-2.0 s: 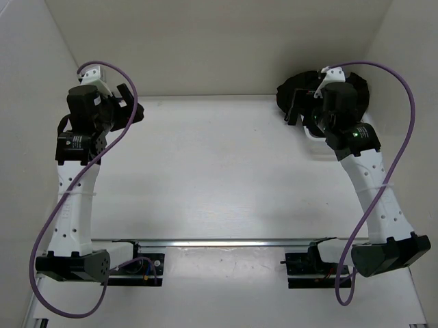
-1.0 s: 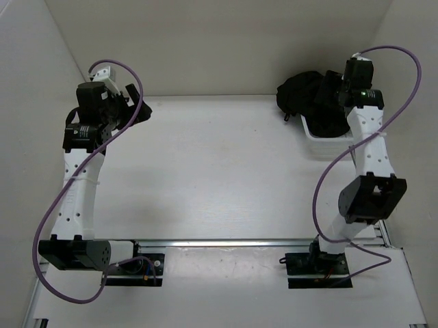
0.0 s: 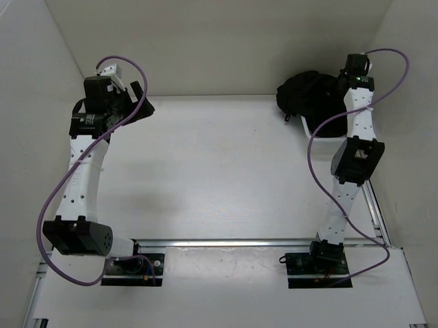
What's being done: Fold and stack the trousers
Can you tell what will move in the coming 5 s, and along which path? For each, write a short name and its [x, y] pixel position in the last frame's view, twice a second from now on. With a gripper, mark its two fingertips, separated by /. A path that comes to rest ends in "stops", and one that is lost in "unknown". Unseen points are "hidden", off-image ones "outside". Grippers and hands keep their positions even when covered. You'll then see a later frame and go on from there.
black trousers: [320, 102] [305, 114] [262, 160] [259, 172] [260, 171] [260, 170] [258, 166] [254, 166] [225, 169] [196, 171] [194, 176]
robot's left gripper: [131, 115]/[153, 108] [125, 117]/[147, 108] [123, 127]/[146, 118] [184, 174]/[206, 171] [201, 185]/[222, 182] [211, 181]/[211, 181] [207, 164]/[207, 164] [202, 158]/[202, 158] [142, 65]/[142, 65] [147, 148]/[165, 144] [149, 126]/[167, 123]
robot's right gripper: [333, 96]/[333, 96] [314, 36]/[314, 36] [225, 119]/[247, 116] [268, 141]/[289, 145] [259, 177]/[277, 180] [263, 178]/[263, 178] [250, 174]/[266, 176] [254, 166]/[254, 166] [284, 51]/[284, 51] [295, 148]/[318, 156] [300, 140]/[322, 148]

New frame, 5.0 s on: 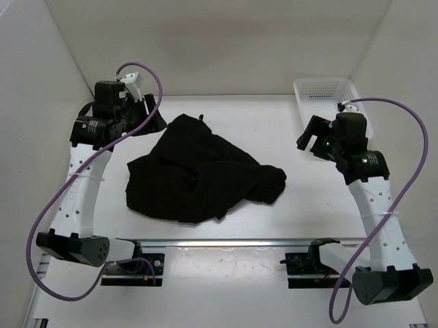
black trousers: [194, 176] [194, 176] [195, 176] [201, 128] [206, 121] [207, 156] [205, 170] [204, 171] [204, 171] [204, 170] [207, 163]
robot's left gripper: [150, 127]/[167, 124] [148, 159]/[170, 155] [165, 190]/[171, 187] [161, 99]/[161, 99] [110, 80]/[110, 80] [148, 109]/[150, 108] [148, 142]/[153, 139] [133, 189]/[149, 173] [137, 175]/[139, 173] [131, 164]/[133, 162] [133, 176]/[143, 165]
robot's right gripper: [299, 140]/[322, 148] [282, 154]/[304, 161] [269, 191]/[286, 200] [260, 122]/[260, 122] [305, 76]/[305, 76] [294, 104]/[294, 104] [284, 145]/[295, 148] [260, 129]/[278, 136] [251, 115]/[264, 121] [254, 123]/[254, 123] [262, 102]/[262, 102]

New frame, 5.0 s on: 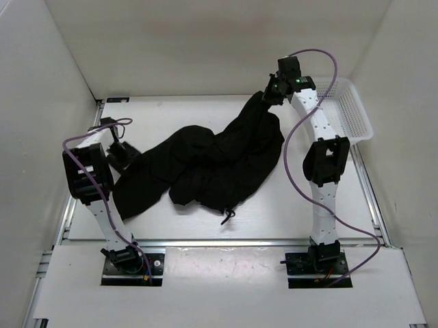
black trousers: [207, 164] [215, 145] [210, 116] [221, 183] [221, 187] [221, 187] [221, 186] [198, 182] [196, 194] stops
robot's left gripper: [133, 176]/[143, 165] [116, 113]/[116, 113] [76, 92]/[76, 92] [99, 154]/[108, 143] [161, 133]/[178, 125] [178, 151]/[194, 145] [185, 142]/[185, 142] [135, 97]/[145, 91] [139, 144]/[153, 137] [134, 168]/[149, 162] [139, 161]/[153, 154]
robot's right gripper: [262, 102]/[262, 102] [271, 89]/[271, 89] [333, 69]/[333, 69] [333, 158]/[345, 168] [284, 159]/[304, 168] [304, 164]/[317, 181] [309, 167]/[309, 167] [310, 179]/[310, 179] [297, 179]/[312, 191] [279, 128]/[300, 136] [264, 124]/[283, 131]

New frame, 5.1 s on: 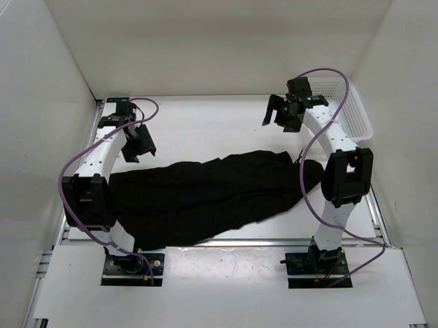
black trousers: [196, 197] [196, 197] [197, 195] [198, 191] [211, 182] [214, 180] [214, 180] [213, 179] [210, 177] [209, 176] [209, 173]
robot's left gripper: [139, 161]/[154, 154] [138, 170]/[152, 162] [153, 183]/[153, 183] [148, 156]/[148, 156] [157, 116]/[159, 115] [138, 140]/[139, 140] [129, 153]/[141, 143] [116, 126]/[126, 118] [128, 166]/[139, 158] [146, 199]/[160, 190] [154, 184]/[154, 184]
robot's right gripper: [264, 124]/[283, 130] [276, 122]/[296, 128] [266, 153]/[275, 156] [286, 139]/[286, 139] [311, 133]/[311, 133] [316, 124]/[316, 124] [293, 149]/[308, 155] [295, 144]/[310, 151] [298, 159]/[306, 163] [291, 165]/[308, 175] [292, 167]/[311, 176]

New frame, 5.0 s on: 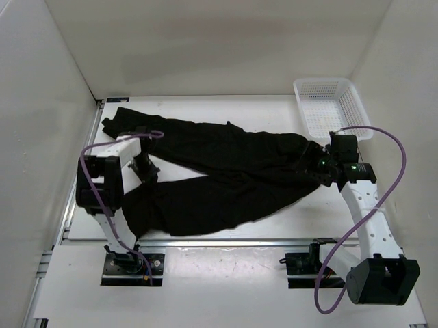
black trousers: [209, 174] [208, 159] [206, 159] [206, 159] [206, 159] [206, 159] [206, 159] [206, 159] [206, 158] [207, 157] [208, 151]
robot's left gripper: [154, 188]/[154, 188] [138, 147]/[147, 143] [112, 186]/[120, 177] [121, 176]/[121, 176] [113, 162]/[113, 162] [114, 187]/[126, 172] [122, 181]/[122, 181] [111, 184]/[122, 171] [119, 180]/[119, 180] [114, 170]/[114, 170] [97, 151]/[97, 151]
robot's right gripper: [292, 167]/[311, 177] [294, 166]/[312, 178] [300, 179]/[312, 195] [300, 178]/[310, 195] [302, 181]/[310, 196] [303, 178]/[312, 192] [304, 176]/[313, 191] [305, 173]/[314, 188] [304, 174]/[313, 188] [312, 177]/[312, 177] [330, 168]/[330, 168]

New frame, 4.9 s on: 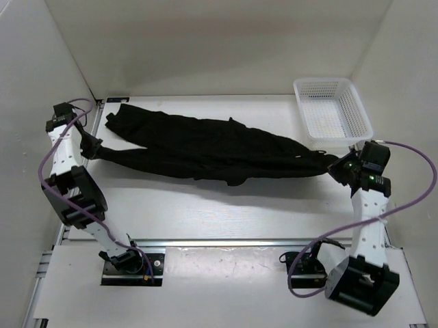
black trousers: [207, 147] [211, 163] [208, 157] [225, 157] [233, 159] [233, 159] [233, 159] [233, 159] [232, 157] [223, 165] [213, 172]
robot's left gripper: [102, 157]/[102, 157] [87, 159]/[87, 159] [92, 128]/[92, 128] [118, 99]/[134, 87] [107, 102]/[125, 90] [103, 115]/[120, 102] [123, 140]/[139, 128] [137, 137]/[152, 127] [145, 129]/[145, 129] [114, 148]/[114, 148] [98, 166]/[114, 151]
robot's right gripper: [327, 167]/[327, 167] [332, 191]/[332, 191] [334, 192]/[334, 192] [328, 160]/[340, 176] [333, 146]/[350, 164] [308, 144]/[328, 159] [296, 171]/[313, 186] [290, 183]/[301, 203] [296, 192]/[296, 192] [302, 185]/[302, 185] [309, 180]/[323, 198]

